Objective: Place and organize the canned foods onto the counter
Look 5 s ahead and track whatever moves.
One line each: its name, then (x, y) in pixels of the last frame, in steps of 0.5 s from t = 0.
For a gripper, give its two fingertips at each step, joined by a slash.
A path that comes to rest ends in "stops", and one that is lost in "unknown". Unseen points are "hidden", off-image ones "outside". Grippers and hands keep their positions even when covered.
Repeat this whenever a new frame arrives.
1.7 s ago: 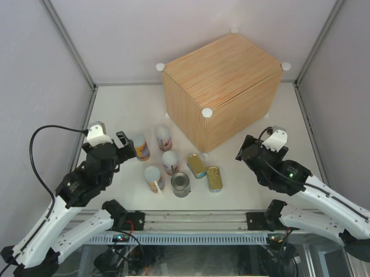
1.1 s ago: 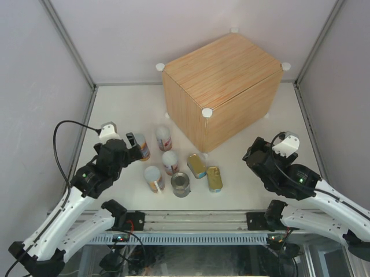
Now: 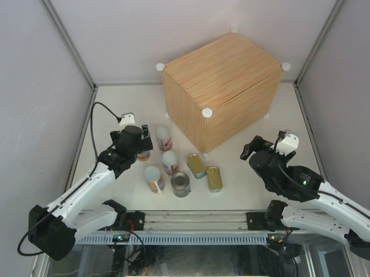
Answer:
orange can with white spoon: (140, 147) (140, 147) (140, 147) (139, 146) (135, 143) (131, 117) (136, 92) (143, 73) (160, 61) (176, 56) (181, 56)
robot's left gripper: (126, 144)/(146, 140) (126, 144)/(145, 139) (130, 142)/(145, 139) (128, 143)/(143, 140) (122, 135)/(138, 132) (116, 104)/(133, 101) (117, 76)/(135, 73) (122, 53)/(141, 50) (139, 43)/(157, 41) (159, 36)/(178, 36) (170, 37)/(188, 39)
robot's right gripper: (246, 146)/(268, 155) (244, 145)/(266, 154) (244, 145)/(267, 153) (245, 145)/(267, 153) (247, 142)/(270, 150) (249, 138)/(271, 147) (252, 132)/(274, 141) (253, 125)/(274, 135) (252, 122)/(273, 132) stops

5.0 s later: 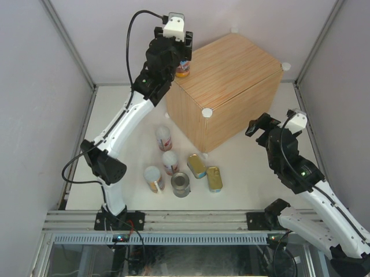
robot's left gripper: (170, 36)/(188, 39) (171, 36)/(189, 39) (174, 36)/(191, 39) (174, 37)/(193, 39) (171, 33)/(194, 35) (164, 28)/(191, 30) (141, 48)/(170, 49) (124, 110)/(150, 111) (135, 145)/(157, 148) (142, 162)/(162, 165) (144, 172)/(165, 175)
robot's right gripper: (252, 121)/(273, 131) (252, 122)/(273, 131) (252, 122)/(273, 131) (251, 122)/(273, 131) (251, 122)/(273, 131) (251, 122)/(273, 131) (251, 124)/(273, 132) (246, 131)/(267, 137) (242, 132)/(263, 138) (240, 134)/(260, 139) (240, 134)/(260, 140)

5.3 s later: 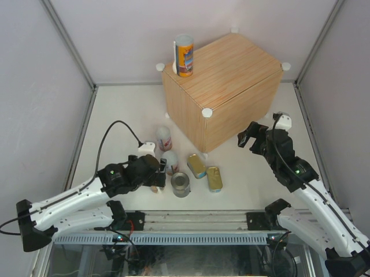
orange can with white spoon: (154, 179) (152, 179) (150, 178) (145, 170) (142, 145) (145, 116) (162, 87) (185, 78) (199, 74) (202, 74) (203, 73)
robot's left gripper: (144, 174)/(164, 177) (146, 174)/(163, 176) (145, 174)/(160, 176) (137, 165)/(153, 167) (130, 142)/(148, 144) (134, 106)/(154, 109) (152, 71)/(172, 74) (180, 66)/(199, 70) (191, 62)/(210, 67) (194, 63)/(212, 68) (195, 62)/(212, 67)
robot's right gripper: (240, 135)/(260, 140) (238, 135)/(259, 140) (239, 134)/(259, 140) (238, 134)/(258, 139) (238, 133)/(259, 139) (240, 131)/(260, 137) (245, 121)/(265, 129) (247, 117)/(268, 125) stops

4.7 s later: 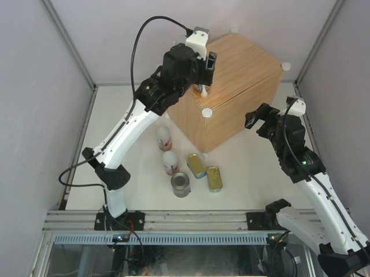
robot's left gripper: (195, 62)/(213, 68) (192, 55)/(212, 60) (191, 52)/(212, 56) (187, 46)/(211, 51) (150, 59)/(176, 62) (143, 107)/(165, 108) (151, 130)/(171, 131) (154, 134)/(173, 135) (155, 135)/(174, 135) (155, 135)/(174, 135) (159, 134)/(172, 134)
robot's right gripper: (247, 114)/(268, 122) (247, 115)/(268, 122) (246, 115)/(267, 122) (247, 115)/(267, 122) (251, 98)/(272, 108) (266, 81)/(285, 95) (266, 84)/(285, 97) (262, 86)/(281, 99) (259, 87)/(279, 99) (254, 89)/(274, 100) (251, 91)/(272, 102)

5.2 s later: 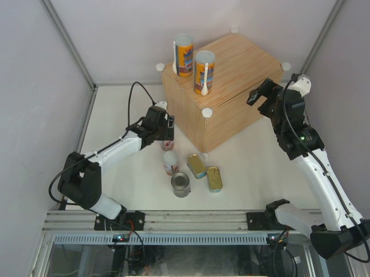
red and white can: (166, 138) (164, 140) (159, 133) (154, 127) (159, 127) (165, 129) (171, 134) (176, 136) (180, 138) (183, 138) (183, 138)
robot's left gripper: (159, 134)/(172, 134) (157, 135)/(170, 136) (151, 135)/(165, 136) (146, 123)/(161, 125) (146, 115)/(162, 118) (156, 120)/(170, 126) (162, 123)/(176, 131) (167, 126)/(179, 135) (170, 127)/(182, 136) stops
robot's right gripper: (251, 92)/(272, 103) (249, 95)/(270, 105) (234, 105)/(258, 109) (216, 128)/(240, 122) (199, 147)/(220, 133) (184, 155)/(201, 136) (174, 155)/(190, 134) (171, 149)/(188, 130) (169, 147)/(183, 129) (171, 143)/(181, 130) (171, 143)/(181, 129)

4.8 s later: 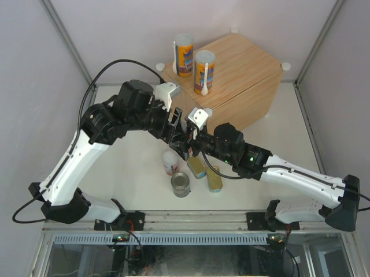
red and white can: (183, 138) (184, 138) (185, 140) (203, 127) (228, 107) (241, 86) (239, 68) (234, 53) (228, 43) (220, 44) (213, 44)
robot's left gripper: (171, 127)/(184, 136) (169, 123)/(185, 133) (156, 111)/(177, 121) (135, 110)/(158, 114) (135, 110)/(158, 113) (135, 114)/(158, 116) (141, 116)/(162, 120) (145, 116)/(165, 120) (148, 116)/(168, 120) (149, 115)/(169, 119) (152, 116)/(173, 120)
robot's right gripper: (171, 143)/(181, 130) (171, 142)/(181, 129) (176, 147)/(187, 134) (192, 136)/(204, 123) (219, 108)/(235, 99) (234, 86)/(251, 81) (230, 67)/(246, 62) (225, 53)/(241, 49) (219, 41)/(233, 36) (212, 41)/(225, 35) (205, 46)/(216, 40)

